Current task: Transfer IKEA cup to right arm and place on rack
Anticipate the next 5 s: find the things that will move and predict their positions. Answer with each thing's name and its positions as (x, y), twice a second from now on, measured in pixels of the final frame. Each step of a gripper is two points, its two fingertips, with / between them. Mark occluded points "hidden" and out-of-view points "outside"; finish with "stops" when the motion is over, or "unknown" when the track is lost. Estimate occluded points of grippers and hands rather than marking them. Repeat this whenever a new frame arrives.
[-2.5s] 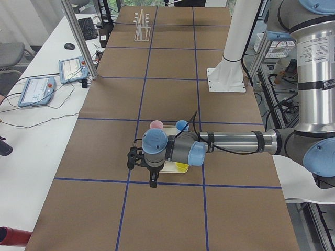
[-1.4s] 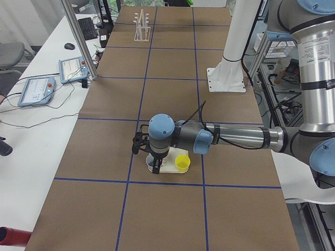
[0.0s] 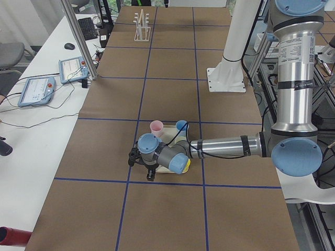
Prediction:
grey cup: hidden hidden hidden (133, 141) hidden hidden hidden hidden (153, 29) (158, 26) (163, 23)
robot's left gripper: (153, 178)/(156, 164) (156, 172)/(157, 168) (146, 158)/(146, 158) (136, 139)/(136, 138) (143, 102)/(143, 102) (149, 77)/(148, 76) (157, 57)/(157, 56) (155, 42)/(155, 42) (157, 34)/(157, 34) (162, 30)/(161, 30) (170, 27)/(170, 27)
robot's right gripper: (168, 8)/(167, 5) (168, 9)/(167, 5) (168, 9)/(167, 6) (168, 11)/(166, 9) (165, 12)/(162, 12) (160, 15)/(159, 14) (157, 20)/(158, 20) (162, 27)/(163, 29) (167, 25)/(169, 33) (169, 18)/(172, 29) (169, 13)/(172, 26)

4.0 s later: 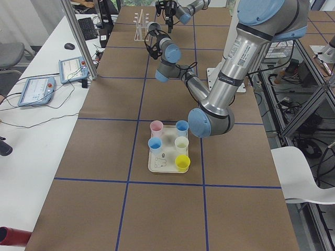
grey cup: (153, 29) (159, 26) (164, 23) (168, 21) (169, 22) (167, 22) (164, 23) (157, 26) (150, 26) (148, 22) (147, 18)
robot's left gripper: (157, 34)/(157, 34) (162, 30)/(162, 29) (170, 27)/(170, 27) (172, 26)/(172, 25) (174, 27)/(172, 25) (177, 31)/(170, 22) (172, 35)/(165, 24) (157, 47)/(151, 34) (147, 62)/(144, 48) (145, 69)/(143, 54) (145, 70)/(143, 56)
robot's right gripper: (168, 25)/(170, 33) (169, 17)/(172, 29) (169, 12)/(172, 26) (168, 11)/(172, 25) (169, 13)/(172, 25) (169, 14)/(171, 24) (167, 14)/(169, 24) (161, 19)/(162, 27) (149, 19)/(149, 23) (144, 10)/(145, 10) (148, 12)/(149, 11)

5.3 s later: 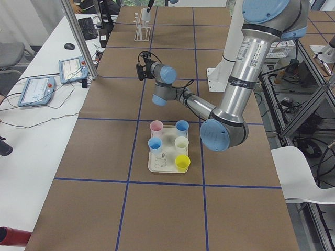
grey cup: (146, 15) (146, 16) (147, 16) (147, 18) (147, 22) (147, 25) stops
robot's left gripper: (145, 71)/(142, 57) (145, 71)/(142, 57) (145, 71)/(142, 57) (145, 71)/(142, 57) (145, 71)/(142, 57) (144, 78)/(143, 64) (134, 103)/(136, 89) (143, 145)/(147, 129) (171, 167)/(173, 151) (180, 174)/(181, 158) (183, 176)/(184, 165)

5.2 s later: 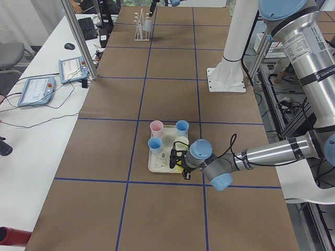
yellow cup: (183, 163) (178, 153) (172, 143) (159, 117) (148, 89) (142, 64) (148, 50) (153, 42) (160, 35) (166, 30) (168, 28)
robot's left gripper: (184, 173)/(184, 167) (184, 162)/(184, 161) (172, 152)/(172, 151) (155, 127)/(155, 127) (145, 93)/(145, 93) (146, 71)/(146, 70) (151, 56)/(151, 55) (155, 47)/(155, 46) (164, 40)/(164, 40) (169, 34)/(169, 34) (172, 33)/(172, 33)
robot's right gripper: (151, 17)/(153, 16) (151, 17)/(153, 16) (151, 18)/(153, 17) (152, 20)/(154, 19) (153, 22)/(155, 23) (153, 24)/(156, 26) (155, 25)/(159, 30) (160, 22)/(164, 29) (164, 17)/(168, 28) stops

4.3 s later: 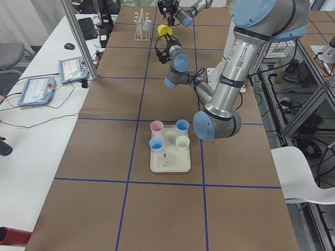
yellow cup: (165, 31) (168, 29) (170, 26) (172, 24) (173, 24) (175, 23) (175, 22) (169, 21) (157, 20) (146, 18) (144, 16)
robot's left gripper: (168, 36)/(168, 36) (171, 33)/(171, 33) (174, 31)/(174, 31) (177, 29)/(176, 29) (178, 28)/(178, 27) (178, 27)/(178, 27) (178, 30)/(175, 25) (176, 35)/(170, 24) (169, 43)/(164, 30) (166, 49)/(162, 37) (165, 53)/(161, 41)
robot's right gripper: (165, 15)/(169, 27) (165, 15)/(169, 27) (167, 15)/(171, 27) (168, 15)/(172, 28) (169, 15)/(173, 28) (170, 16)/(174, 28) (171, 17)/(174, 27) (166, 18)/(168, 27) (155, 26)/(155, 31) (144, 17)/(145, 19) (144, 8)/(145, 7)

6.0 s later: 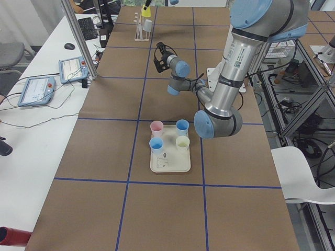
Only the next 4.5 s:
yellow cup: (146, 11) (146, 13) (147, 15) (147, 16) (147, 17) (147, 19) stops
robot's left gripper: (162, 57)/(158, 45) (162, 58)/(158, 46) (162, 58)/(158, 47) (162, 58)/(158, 47) (162, 58)/(158, 46) (159, 70)/(157, 57) (138, 93)/(138, 79) (121, 125)/(126, 110) (134, 140)/(138, 125) (149, 154)/(151, 138)
robot's right gripper: (146, 11)/(147, 8) (146, 13)/(147, 10) (146, 14)/(147, 11) (146, 15)/(147, 12) (146, 17)/(147, 14) (146, 17)/(147, 13) (152, 15)/(153, 12) (156, 15)/(157, 13) stops

